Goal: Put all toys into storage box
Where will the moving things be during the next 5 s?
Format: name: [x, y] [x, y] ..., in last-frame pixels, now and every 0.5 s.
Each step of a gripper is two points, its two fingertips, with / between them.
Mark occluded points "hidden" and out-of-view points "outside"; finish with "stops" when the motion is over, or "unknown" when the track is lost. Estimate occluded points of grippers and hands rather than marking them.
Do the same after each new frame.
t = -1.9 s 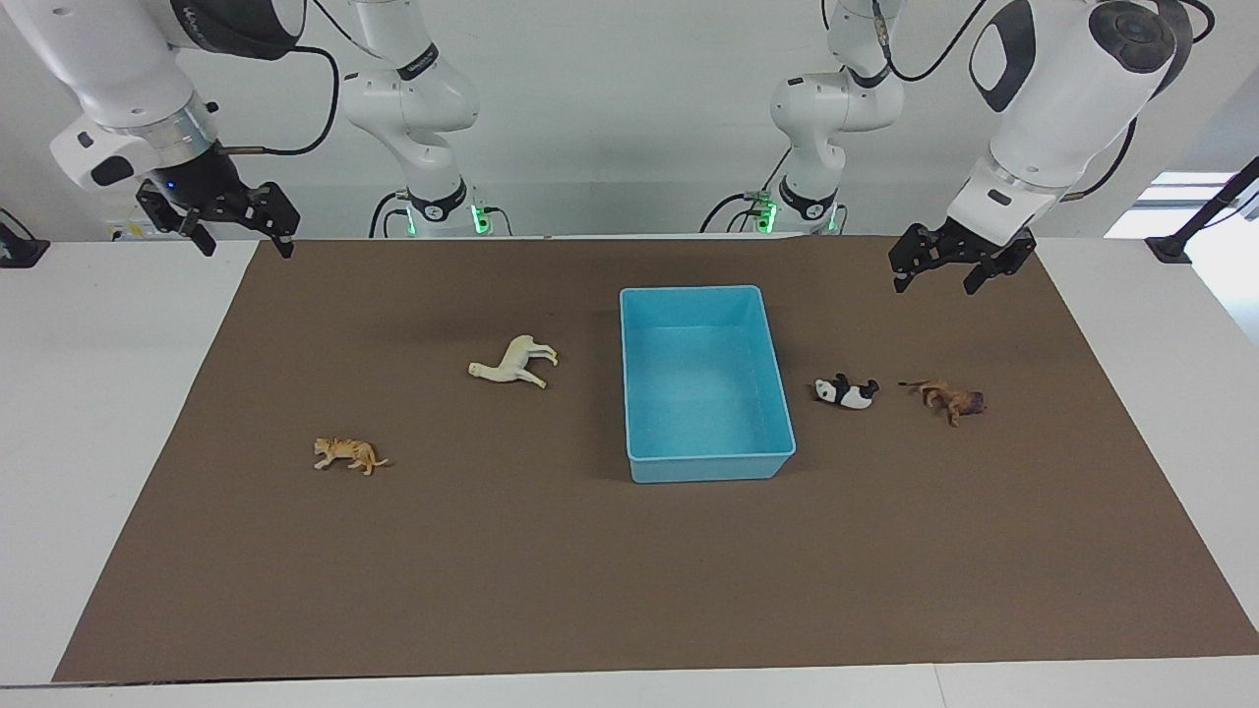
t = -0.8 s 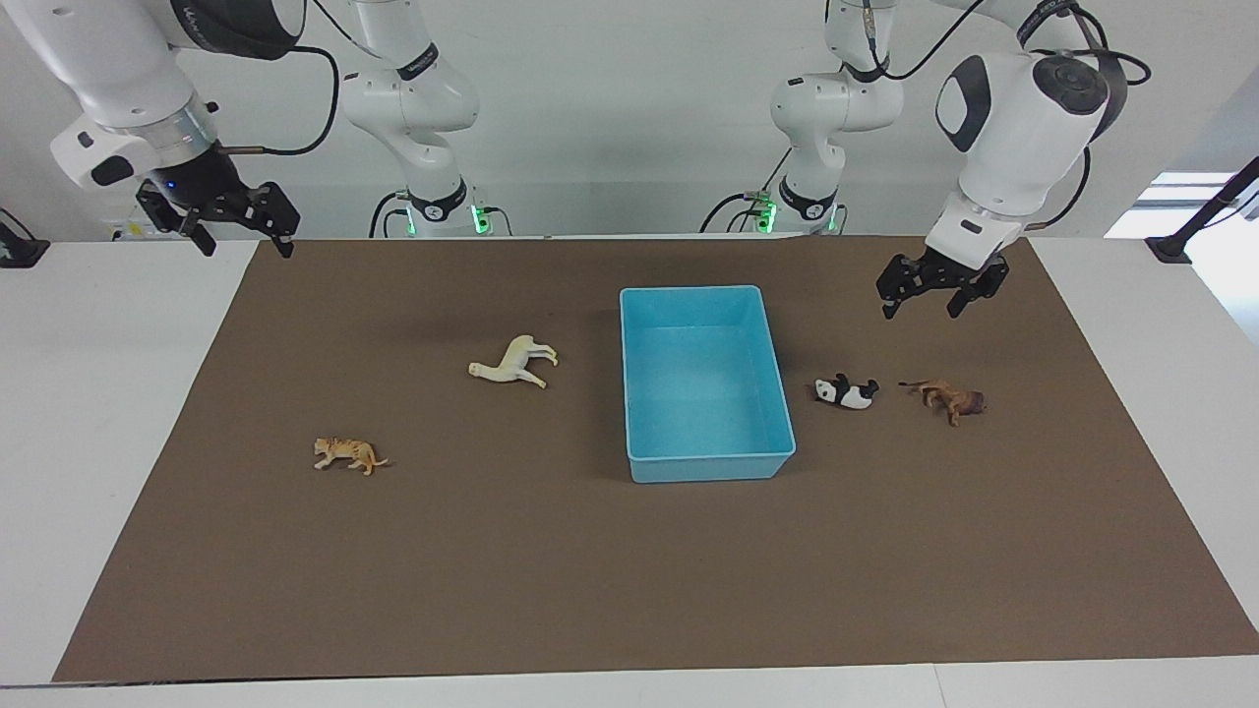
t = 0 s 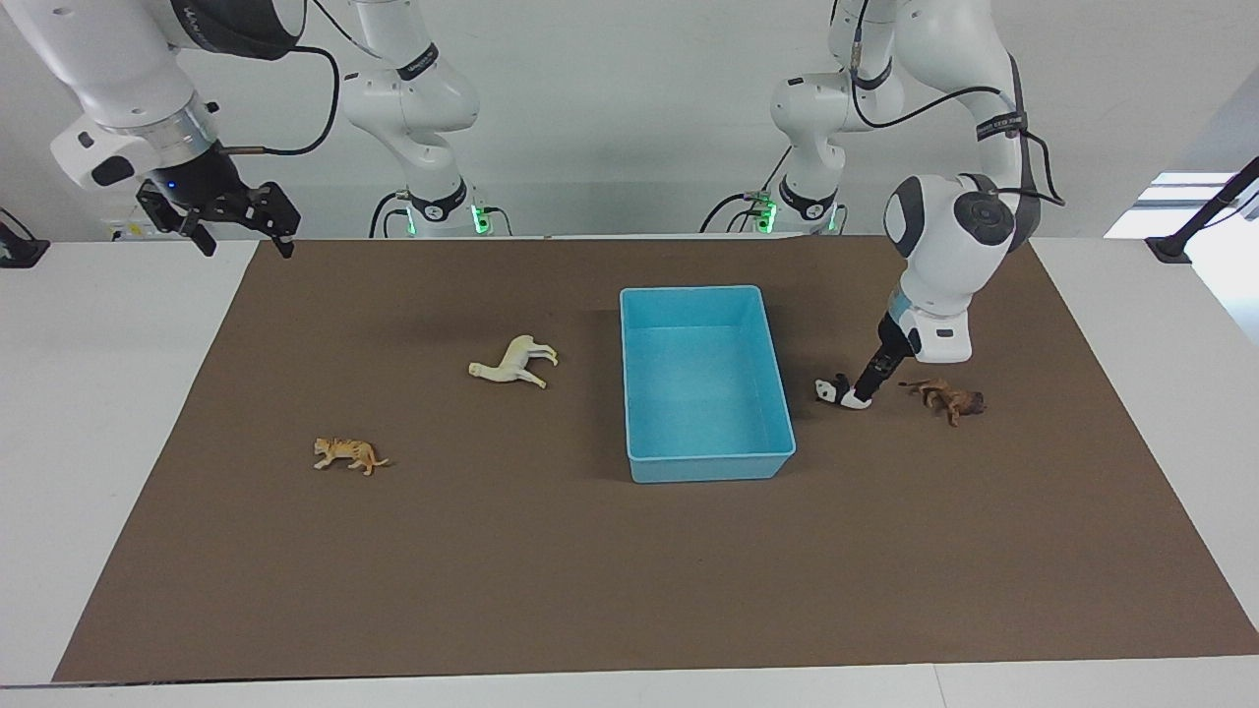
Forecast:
black and white panda toy: [846, 393] [846, 393] [848, 390] [859, 384] [761, 362] [726, 383] [722, 390] stops
cream llama toy: [515, 362] [515, 362] [515, 362] [515, 362] [515, 362] [515, 362] [515, 362] [515, 362] [515, 363] [521, 360] [542, 344]
robot's left gripper: [856, 407]/[877, 373] [849, 410]/[867, 374] [845, 410]/[858, 384] [860, 404]/[871, 382] [761, 383]/[775, 361] [717, 389]/[736, 366] [748, 392]/[774, 355] [904, 405]/[934, 370] [988, 425]/[1014, 393] [965, 419]/[992, 388] [962, 415]/[987, 383]
robot's right gripper: [216, 251]/[290, 251] [250, 257]/[321, 265] [374, 338]/[438, 346] [459, 373]/[513, 387] [483, 366]/[534, 378] [493, 355]/[541, 368] [492, 353]/[539, 365] [494, 357]/[540, 369] [506, 365]/[527, 370] [509, 368]/[529, 374] [515, 344]/[538, 352]

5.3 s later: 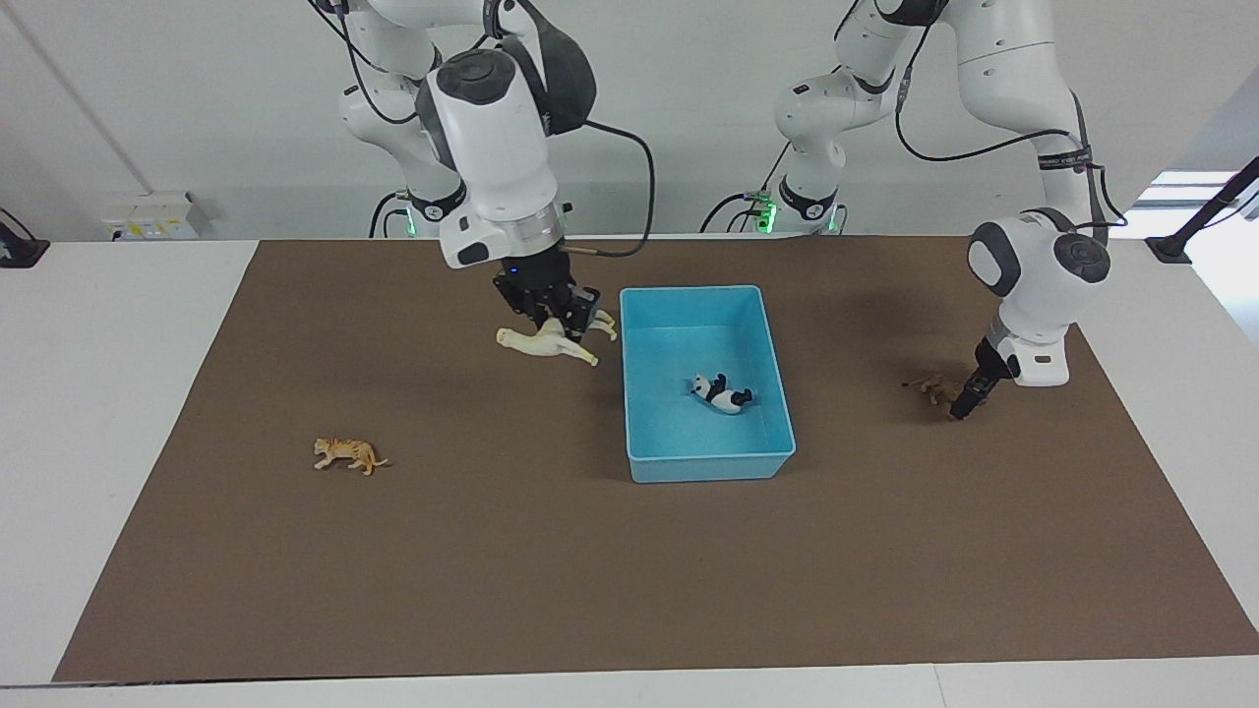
cream llama toy: [553, 336] [653, 341] [701, 361] [687, 413] [687, 423] stops
brown lion toy: [954, 397] [964, 397] [969, 394] [960, 389] [915, 380] [810, 378] [735, 405] [738, 432] stops
robot's left gripper: [958, 415]/[981, 384] [957, 413]/[967, 399] [958, 411]/[966, 400] [955, 406]/[964, 396] [883, 396]/[893, 386] [753, 394]/[763, 384] [710, 393]/[742, 369] [743, 385]/[779, 355] [844, 332]/[894, 310] [888, 300]/[948, 287] [880, 286]/[940, 275]
robot's right gripper: [568, 335]/[593, 342] [662, 342]/[689, 345] [692, 365]/[717, 366] [664, 367]/[714, 372] [523, 371]/[589, 370] [331, 417]/[404, 400] [279, 432]/[344, 410] [297, 461]/[342, 421] [315, 461]/[346, 420] [325, 459]/[352, 421] [326, 469]/[352, 432]

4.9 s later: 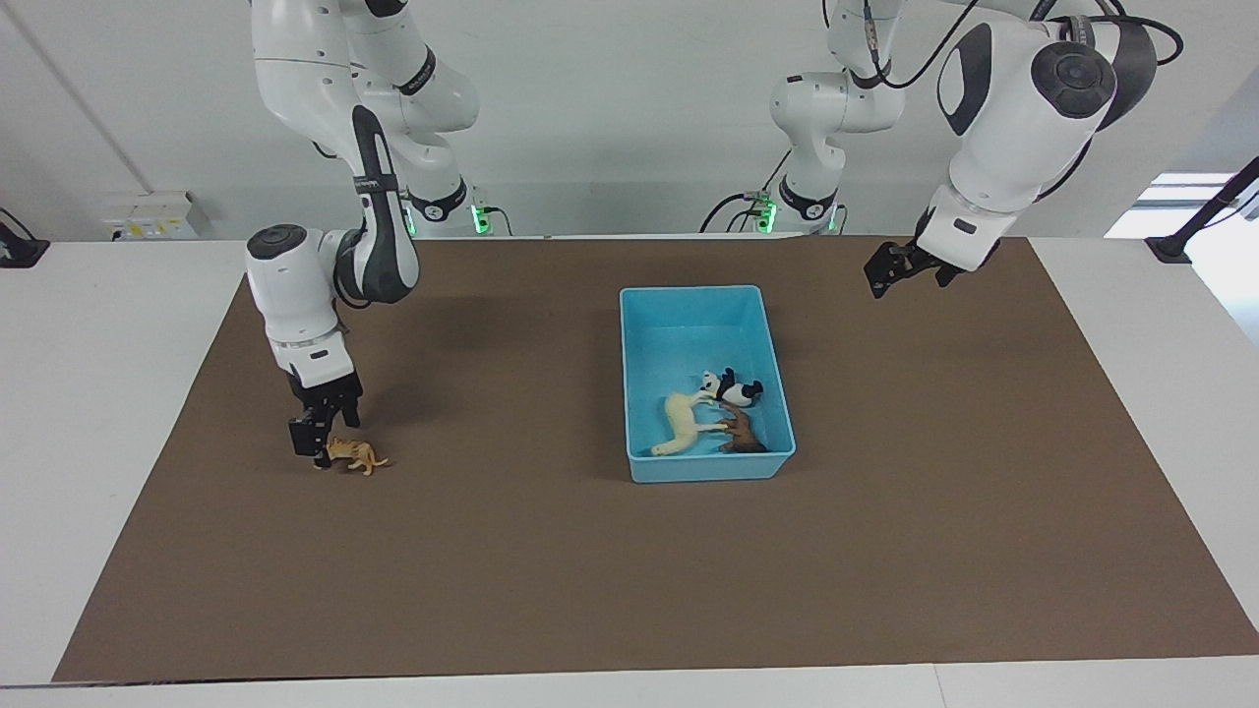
orange tiger toy: [348, 454] [347, 455] [335, 458] [322, 435] [339, 428] [354, 424] [369, 421] [384, 418] [397, 415] stops
robot's right gripper: [325, 466]/[351, 429] [329, 471]/[351, 439] [327, 470]/[335, 459] [314, 444]/[330, 432] [359, 430]/[376, 419] [359, 430]/[376, 419] [385, 423]/[402, 414] [385, 423]/[402, 414] [393, 420]/[411, 412] stops

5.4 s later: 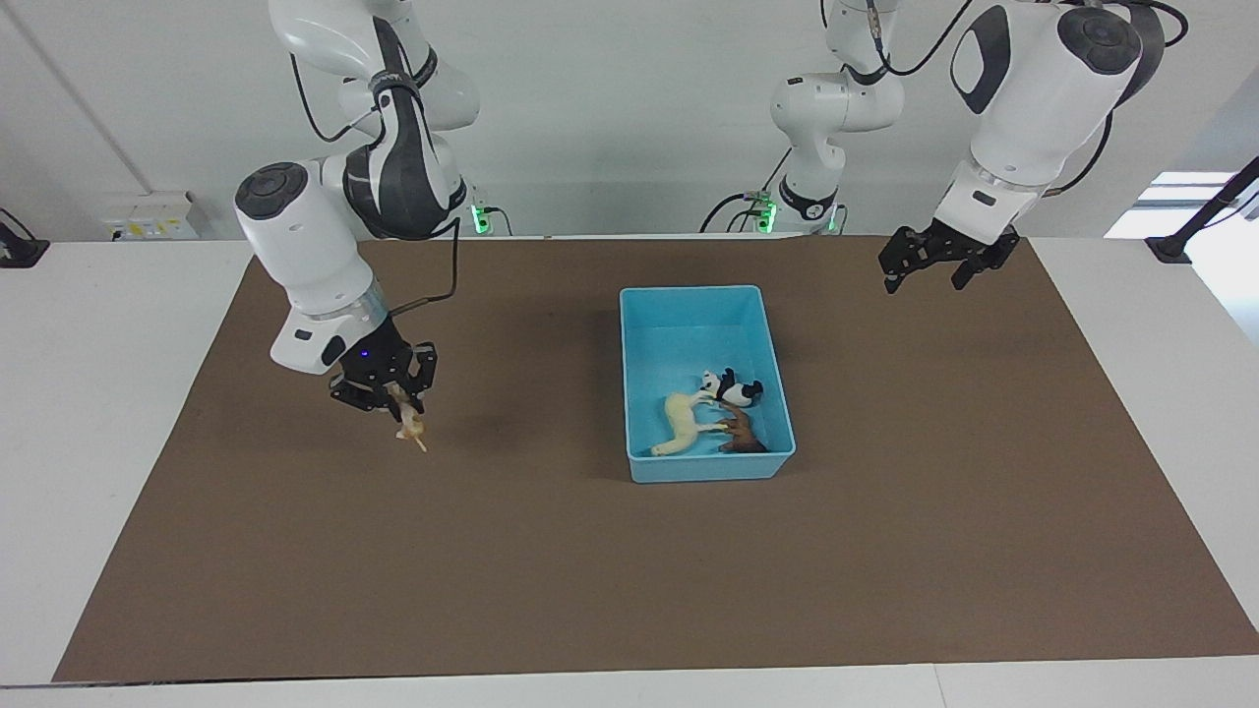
orange tiger toy: [403, 415] [408, 410] [449, 382] [504, 361] [618, 347] [672, 361] [647, 388] stops
robot's right gripper: [401, 417]/[419, 410] [449, 393]/[467, 386] [450, 383]/[468, 377] [516, 357]/[534, 352] [637, 355]/[654, 350] [663, 362]/[691, 355] [619, 372]/[678, 360] [470, 385]/[540, 374] [317, 332]/[393, 326] [238, 291]/[314, 292] [229, 287]/[302, 290]

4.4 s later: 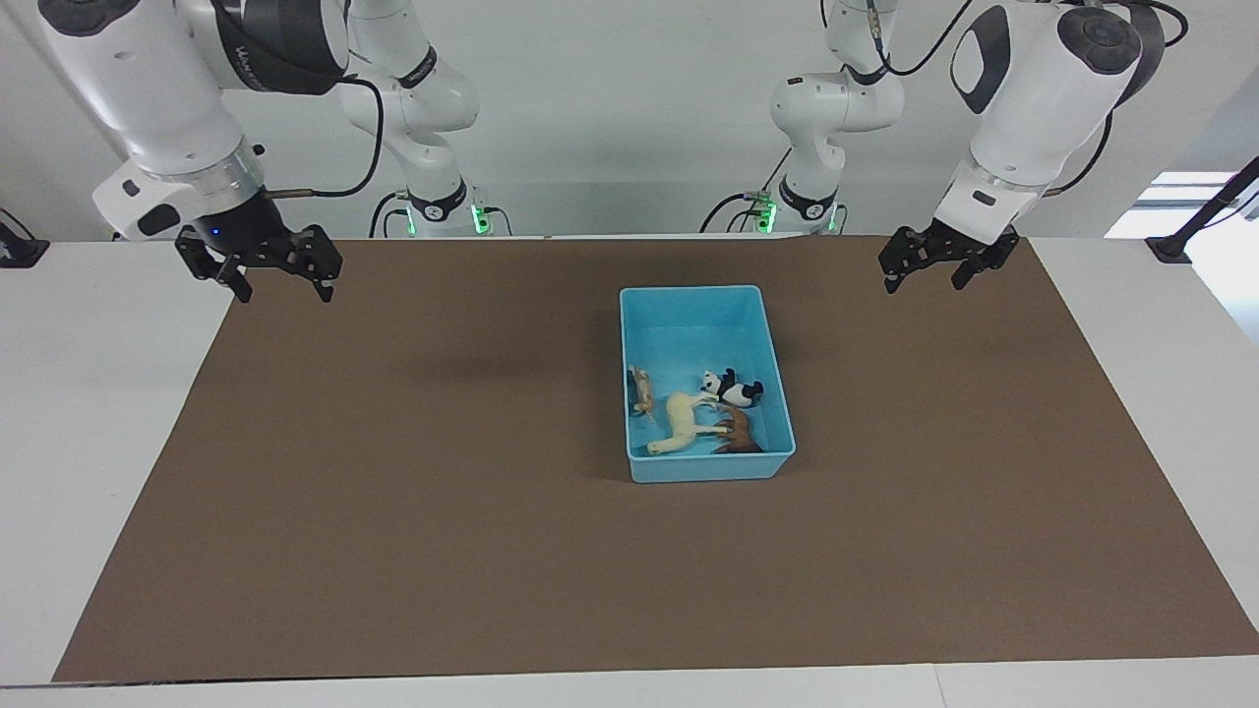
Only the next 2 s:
robot's right gripper: [252, 298]/[328, 298] [230, 286]/[304, 289] stops

